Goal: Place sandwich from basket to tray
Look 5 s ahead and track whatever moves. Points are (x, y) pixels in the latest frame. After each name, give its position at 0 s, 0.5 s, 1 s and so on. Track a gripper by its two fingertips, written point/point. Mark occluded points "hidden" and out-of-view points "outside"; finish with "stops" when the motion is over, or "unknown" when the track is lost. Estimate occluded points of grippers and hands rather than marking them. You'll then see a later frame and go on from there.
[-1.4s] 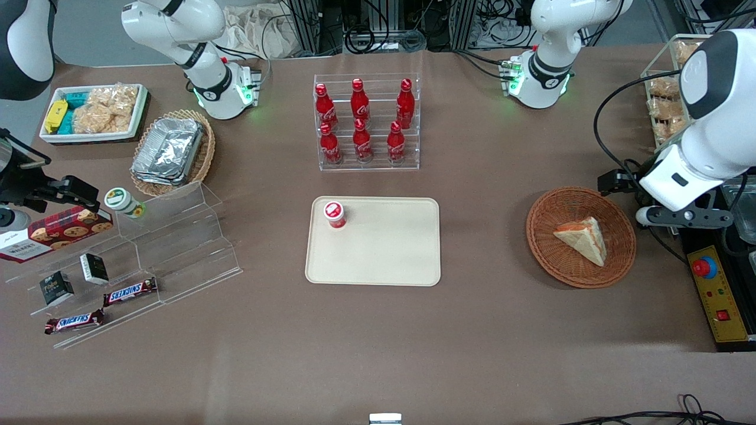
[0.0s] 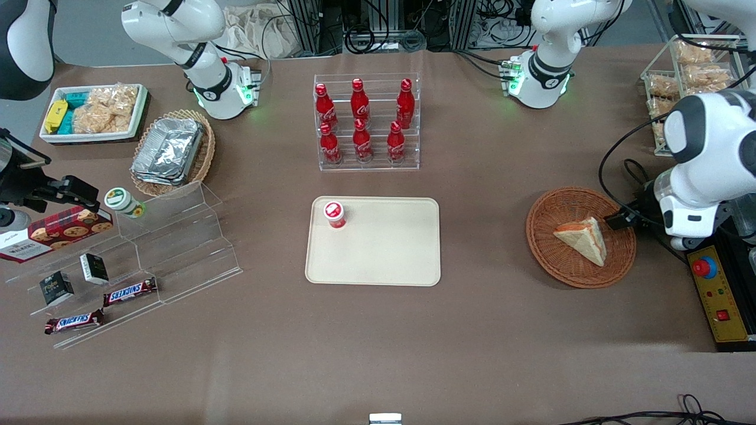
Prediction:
triangular sandwich: (584, 238) (584, 238) (584, 238) (588, 238) (594, 240) (559, 244) hidden hidden hidden hidden hidden
gripper: (613, 227)/(638, 203) (594, 241)/(611, 215) (589, 245)/(604, 219) (587, 245)/(595, 230) (613, 241)/(619, 235) (541, 243)/(548, 239) (443, 251)/(449, 249) (413, 240)/(419, 239) (417, 243)/(440, 238) (459, 239)/(493, 227) (501, 203)/(538, 194)

